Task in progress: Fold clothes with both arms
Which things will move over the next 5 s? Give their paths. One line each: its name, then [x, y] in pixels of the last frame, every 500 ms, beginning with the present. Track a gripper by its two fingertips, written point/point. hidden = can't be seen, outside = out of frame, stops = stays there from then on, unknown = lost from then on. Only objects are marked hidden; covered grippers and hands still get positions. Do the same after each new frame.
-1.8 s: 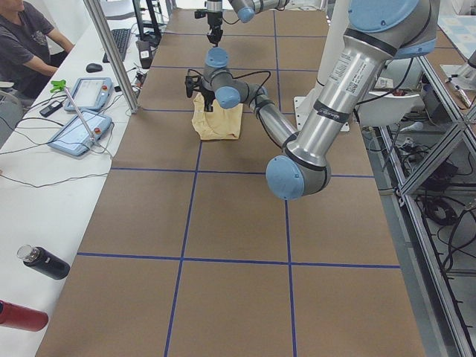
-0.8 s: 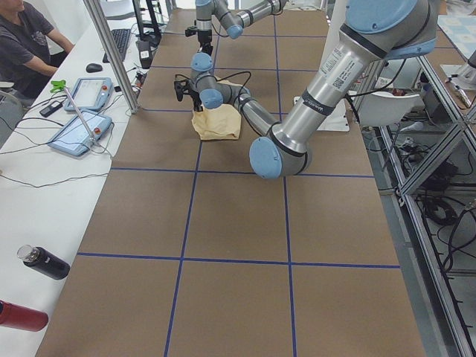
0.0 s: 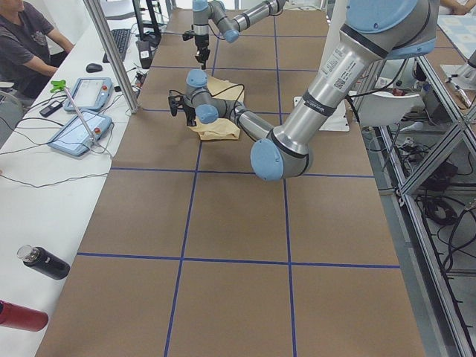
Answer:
robot's left gripper: [189, 125]/[189, 125] [190, 130]/[190, 129] [194, 120]/[194, 119] [199, 123]/[199, 123] [199, 131]/[199, 131] [198, 133]/[198, 133] [198, 130]/[198, 130] [200, 128]/[199, 120] [203, 124]/[201, 108] [206, 119]/[204, 104] [207, 118]/[204, 103]
robot's right gripper: [204, 70]/[204, 70] [202, 67]/[202, 67] [204, 69]/[204, 69] [210, 75]/[210, 75] [210, 75]/[210, 75] [209, 75]/[209, 75] [210, 77]/[210, 77] [208, 77]/[211, 75] [209, 73]/[214, 68] [223, 81]/[228, 76] [227, 85]/[233, 78]

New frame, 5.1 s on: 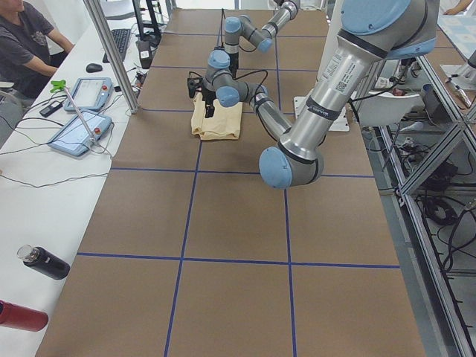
pale yellow folded shirt: [219, 109] [219, 109] [219, 109] [219, 109] [222, 108] [231, 108] [240, 108] [248, 107] [252, 106] stops
robot's left gripper: [207, 118]/[204, 102] [207, 117]/[204, 102] [207, 117]/[204, 101] [207, 117]/[204, 101] [207, 117]/[204, 101] [207, 117]/[204, 101] [206, 117]/[204, 101] [206, 117]/[204, 102] [206, 117]/[204, 101] [213, 115]/[211, 100] [241, 123]/[236, 108]
robot's right gripper: [228, 86]/[234, 79] [233, 90]/[238, 83] [236, 92]/[241, 85] [237, 92]/[242, 86] [241, 90]/[242, 89] [252, 88]/[252, 87] [274, 91]/[274, 91] [284, 92]/[284, 92] [288, 89]/[288, 89] [283, 86]/[285, 81] [264, 77]/[269, 71]

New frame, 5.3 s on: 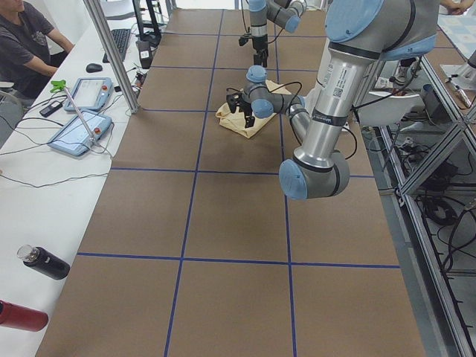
pale yellow folded shirt: [254, 106] [254, 106] [254, 106] [254, 106] [254, 106] [254, 106] [254, 106] [251, 107] [249, 107] [244, 109] [236, 111]
robot's left gripper: [246, 128]/[241, 113] [249, 136]/[244, 122] [250, 139]/[245, 126] [250, 138]/[246, 127] [250, 139]/[246, 129] [250, 139]/[246, 129] [249, 136]/[247, 132] [247, 129]/[247, 129] [235, 127]/[235, 127] [217, 125]/[217, 124] [201, 118]/[201, 118]
robot's right gripper: [260, 75]/[265, 68] [258, 75]/[263, 68] [258, 75]/[263, 68] [257, 75]/[263, 69] [257, 75]/[262, 69] [256, 75]/[262, 68] [256, 74]/[261, 68] [254, 73]/[260, 67] [254, 71]/[259, 65] stops

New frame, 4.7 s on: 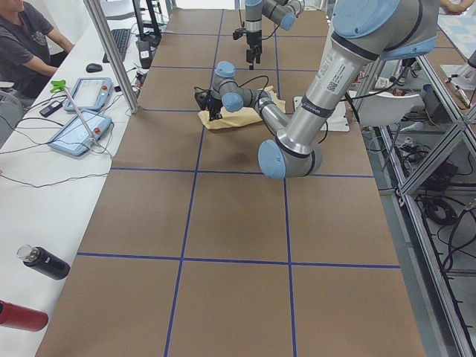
pale yellow folded shirt: [241, 109] [233, 112] [225, 115] [222, 117] stops
robot's left gripper: [211, 121]/[211, 120] [193, 121]/[193, 120] [182, 122]/[182, 121] [180, 127]/[177, 116] [187, 130]/[184, 114] [216, 128]/[211, 111] [245, 132]/[238, 116] [259, 132]/[250, 119] [261, 133]/[253, 120] [260, 132]/[254, 122] [258, 128]/[256, 124]
robot's right gripper: [252, 71]/[258, 65] [250, 70]/[256, 64] [250, 70]/[256, 64] [249, 71]/[255, 65] [247, 74]/[252, 69] [244, 75]/[249, 70] stops

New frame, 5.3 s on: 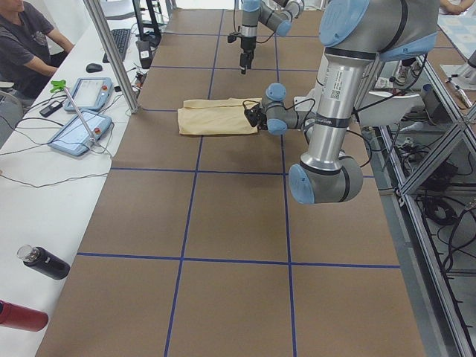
robot's right gripper: [243, 75]/[249, 70] [243, 75]/[249, 70] [244, 75]/[249, 70] [243, 75]/[248, 70] [243, 75]/[248, 70] [243, 75]/[248, 70] [243, 75]/[248, 70] [244, 76]/[249, 71] [251, 88]/[257, 81] [251, 98]/[258, 91] [250, 103]/[257, 96]

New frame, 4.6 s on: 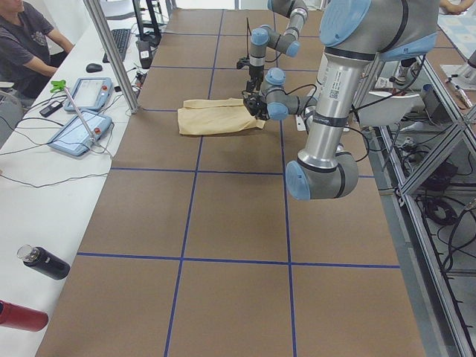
pale yellow folded shirt: [222, 116] [222, 116] [222, 116] [222, 116] [222, 116] [222, 116] [222, 116] [223, 115] [230, 114] [238, 112] [234, 112]
robot's left gripper: [256, 119]/[256, 119] [256, 119]/[256, 119] [256, 120]/[256, 120] [256, 120]/[256, 120] [256, 120]/[256, 120] [256, 120]/[256, 120] [256, 120]/[256, 120] [256, 119]/[256, 119] [259, 117]/[259, 117] [272, 114]/[272, 114] [268, 109]/[267, 109]
robot's right gripper: [250, 98]/[258, 92] [250, 104]/[257, 97] [252, 107]/[259, 99] [252, 107]/[259, 100] [252, 108]/[258, 100] [253, 108]/[257, 103] [254, 106]/[255, 105] [255, 106]/[255, 105] [261, 102]/[261, 101] [272, 101]/[273, 101] [267, 94]/[267, 94]

